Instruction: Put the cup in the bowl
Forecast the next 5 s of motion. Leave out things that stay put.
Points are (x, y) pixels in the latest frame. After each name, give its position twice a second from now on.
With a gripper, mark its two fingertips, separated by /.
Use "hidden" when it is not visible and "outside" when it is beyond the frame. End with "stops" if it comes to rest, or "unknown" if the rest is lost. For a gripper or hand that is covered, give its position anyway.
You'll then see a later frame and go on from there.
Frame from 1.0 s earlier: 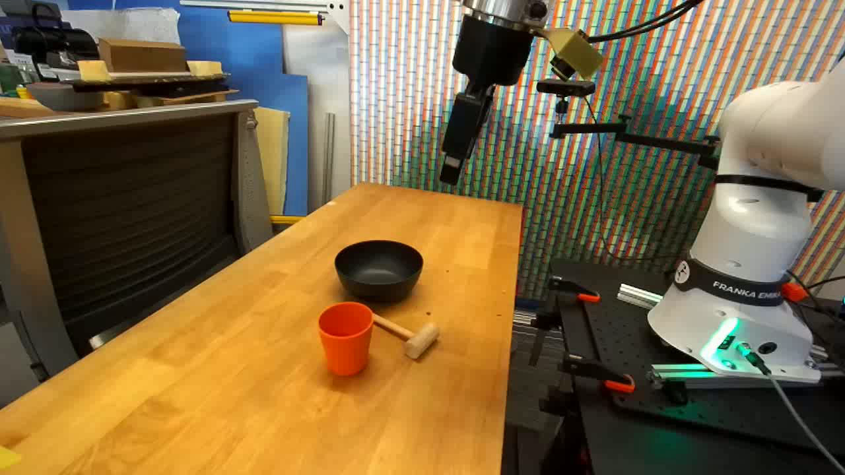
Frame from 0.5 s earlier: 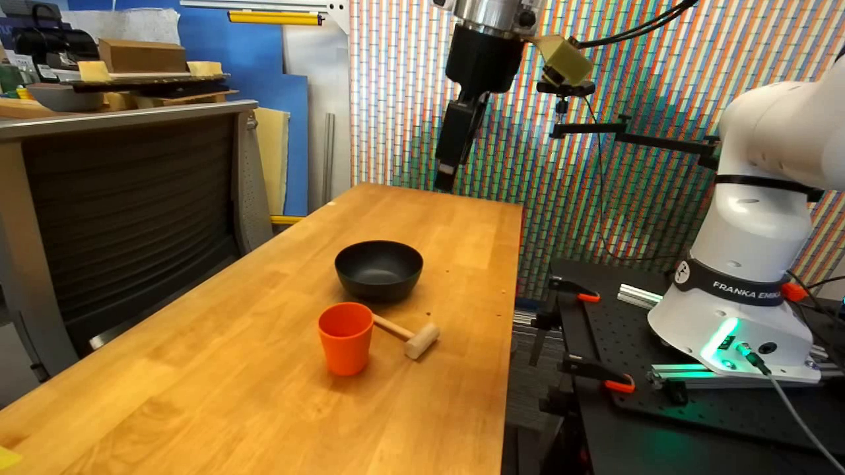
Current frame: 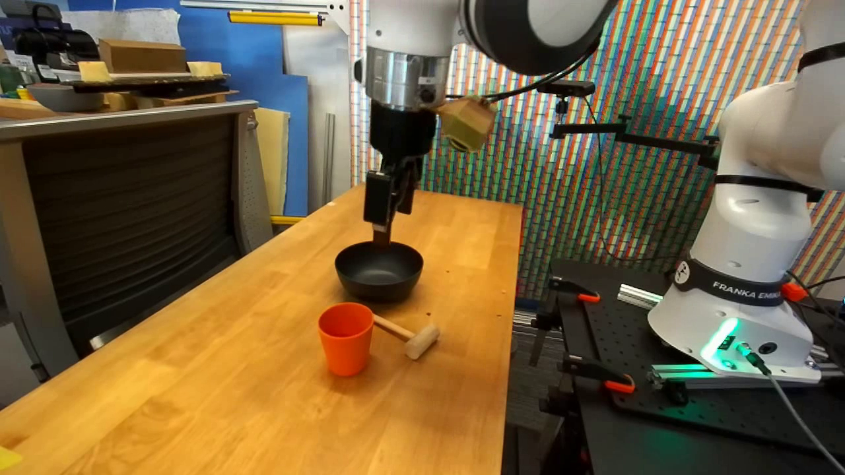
orange cup: (346, 338) (346, 338) (346, 339) (347, 341) (350, 322) (362, 249) (377, 240) (385, 240) (356, 259) (310, 280) (302, 288)
black bowl: (379, 270) (379, 270) (379, 270) (379, 270) (379, 270) (379, 270) (379, 270) (379, 270) (367, 272) (328, 280) (311, 287)
gripper: (402, 213)/(382, 243) (356, 267)/(330, 298) (369, 303)/(342, 333) (372, 326)/(360, 341) (361, 331)/(360, 332) (376, 245)/(375, 247) (405, 212)/(403, 214) (403, 233)/(401, 234) (372, 250)/(370, 252) (328, 276)/(326, 277) (317, 295)/(309, 300)

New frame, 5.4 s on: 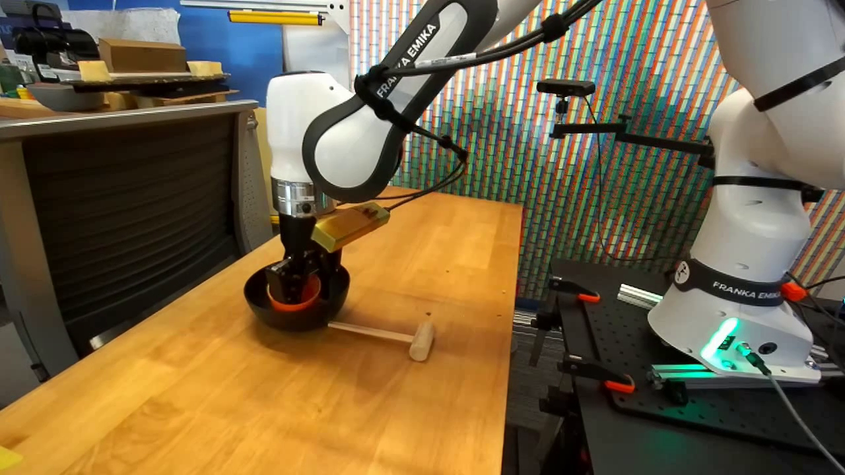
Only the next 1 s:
gripper: (322, 299)/(297, 316) (331, 217)/(296, 249) (364, 135)/(345, 177)

